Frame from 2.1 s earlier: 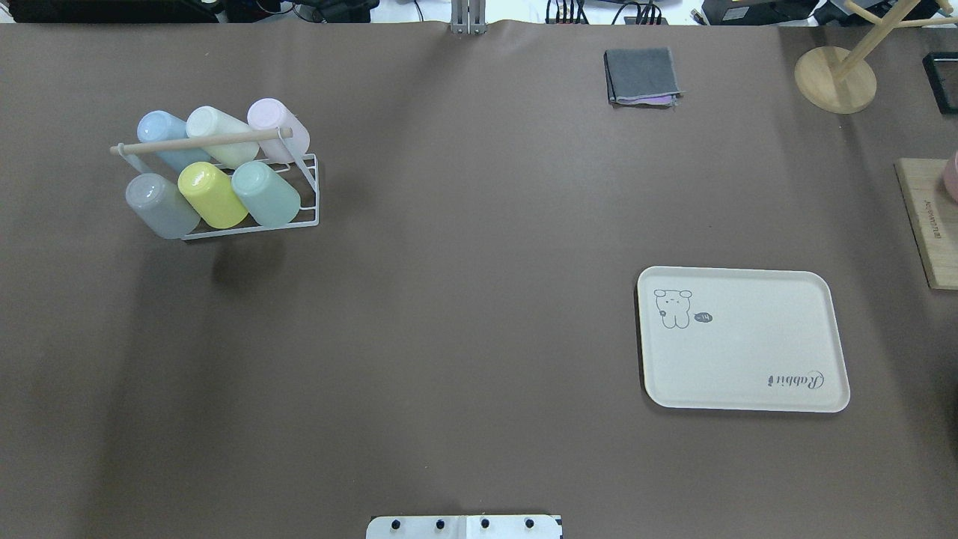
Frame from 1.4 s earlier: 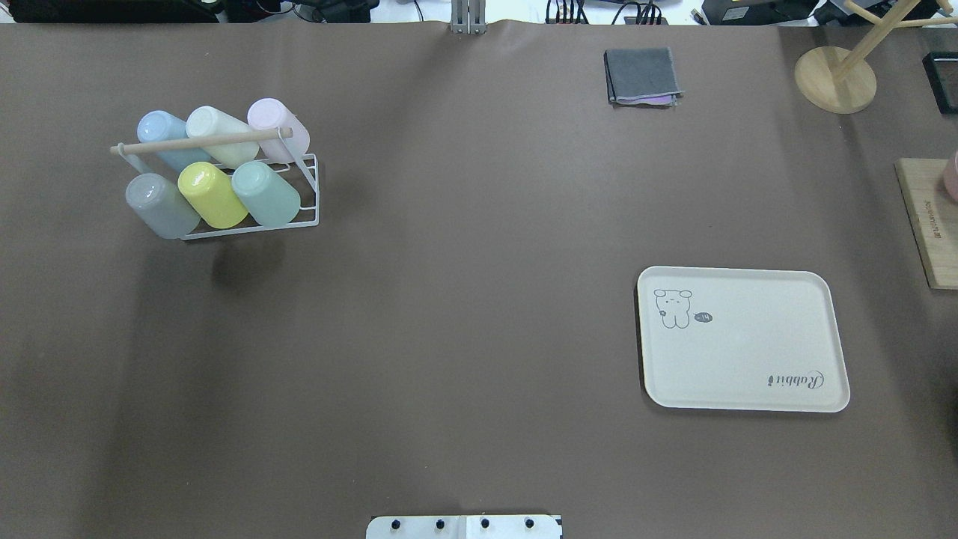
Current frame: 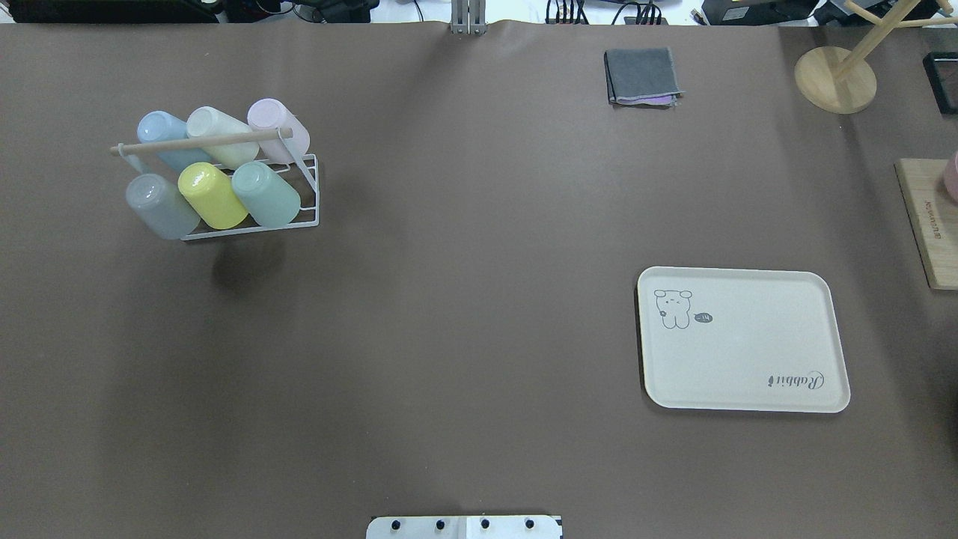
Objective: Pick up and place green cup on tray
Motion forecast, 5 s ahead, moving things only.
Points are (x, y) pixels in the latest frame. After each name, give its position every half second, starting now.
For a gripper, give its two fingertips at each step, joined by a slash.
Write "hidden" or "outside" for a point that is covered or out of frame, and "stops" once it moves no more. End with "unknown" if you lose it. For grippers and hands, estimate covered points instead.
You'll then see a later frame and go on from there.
robot's left gripper: outside outside/(45, 241) (49, 205)/(95, 263) (141, 234)/(158, 300) (182, 216)/(172, 281) (229, 196)/(203, 255) (261, 179)/(226, 232) (288, 181)/(247, 227) (294, 180)/(249, 222) stops
robot's right gripper: outside outside outside outside (942, 182)/outside (861, 233)/(913, 241) (834, 287)/(881, 293) (820, 311)/(867, 315) (813, 326)/(855, 329) (812, 333)/(843, 335) (811, 335)/(835, 337)

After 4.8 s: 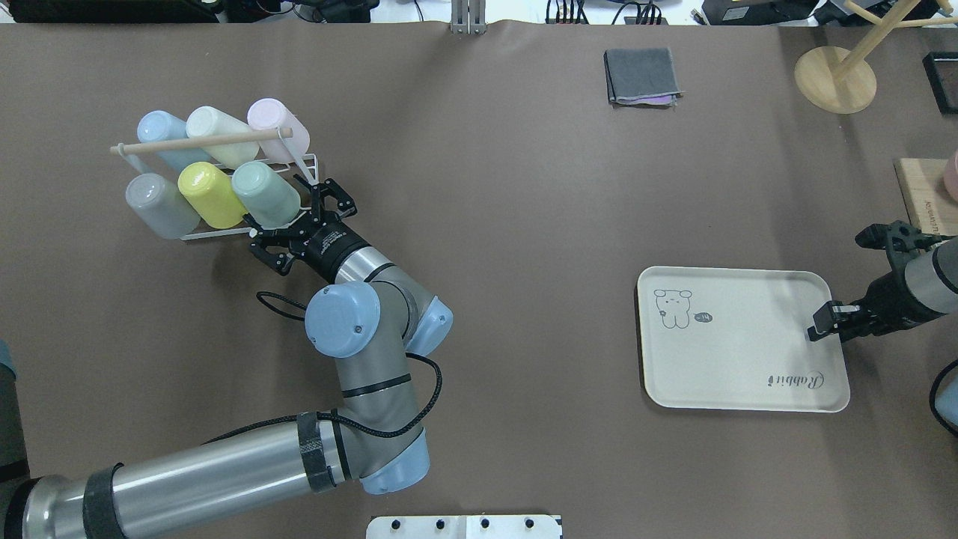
green cup: (265, 193) (265, 193) (265, 193) (261, 191) (255, 187) (249, 184) (244, 180) (238, 174) (233, 162) (231, 174) hidden
white rabbit tray: (742, 338) (736, 334) (729, 330) (691, 299) (641, 258) (595, 230) (554, 220) (512, 214) (471, 243) (463, 248) (463, 256)
robot's left gripper: (293, 179)/(248, 215) (291, 179)/(247, 213) (284, 174)/(241, 208) (270, 165)/(227, 199) (259, 160)/(219, 193) (254, 160)/(222, 187) (258, 156)/(224, 184) (238, 150)/(202, 181) (237, 134)/(199, 170) (233, 151)/(207, 197) (219, 221)/(233, 269)
robot's right gripper: (811, 335)/(836, 337) (819, 335)/(826, 336) (822, 333)/(824, 333) (809, 281)/(811, 281) (747, 235)/(748, 235) (689, 221)/(690, 221) (647, 200)/(649, 200) (606, 202)/(608, 203) (566, 230)/(568, 230) (556, 238)/(558, 238) (563, 239)/(578, 240)

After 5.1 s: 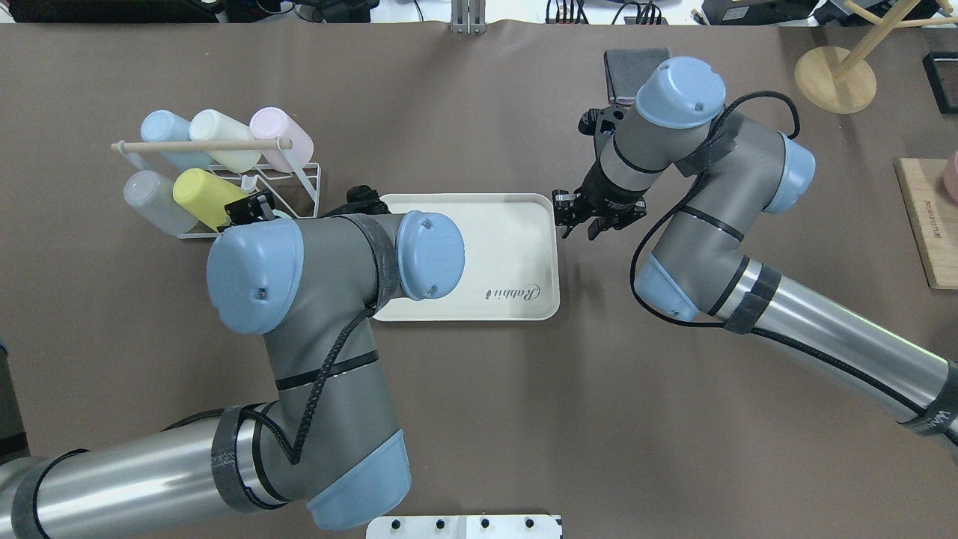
green cup: hidden hidden hidden hidden hidden (448, 205) (452, 208) (455, 212) (457, 217) (457, 223) (457, 226)
robot's left gripper: (226, 229)/(247, 275) (290, 242)/(327, 269) (364, 221)/(405, 236) (405, 185)/(445, 194) (416, 190)/(456, 196) (427, 205)/(467, 209) (433, 212)/(472, 213) (436, 217)/(474, 217) (437, 214)/(475, 215) (436, 220)/(474, 220) (438, 227)/(476, 226)
robot's right gripper: (567, 233)/(589, 235) (629, 202)/(684, 208) (756, 186)/(817, 187) (899, 210)/outside outside outside outside outside stops

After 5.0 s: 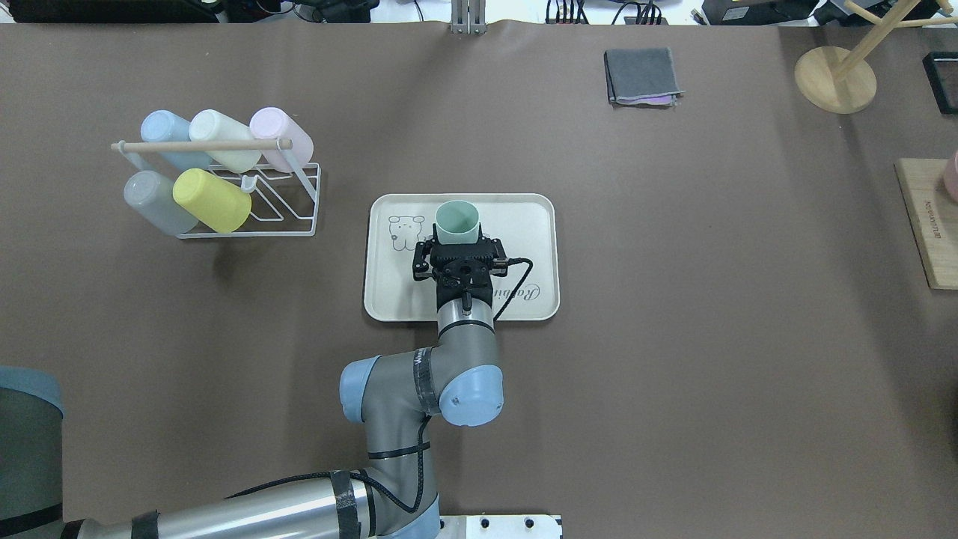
green cup: (457, 226) (458, 229) (461, 237) (461, 249) stops
robot's left gripper: (438, 227)/(476, 226) (439, 230)/(479, 229) (437, 237)/(487, 236) (439, 253)/(493, 252) (431, 255)/(487, 255) (426, 228)/(489, 237) (364, 99)/(427, 119) (182, 39)/(247, 64) outside/(61, 97) outside outside

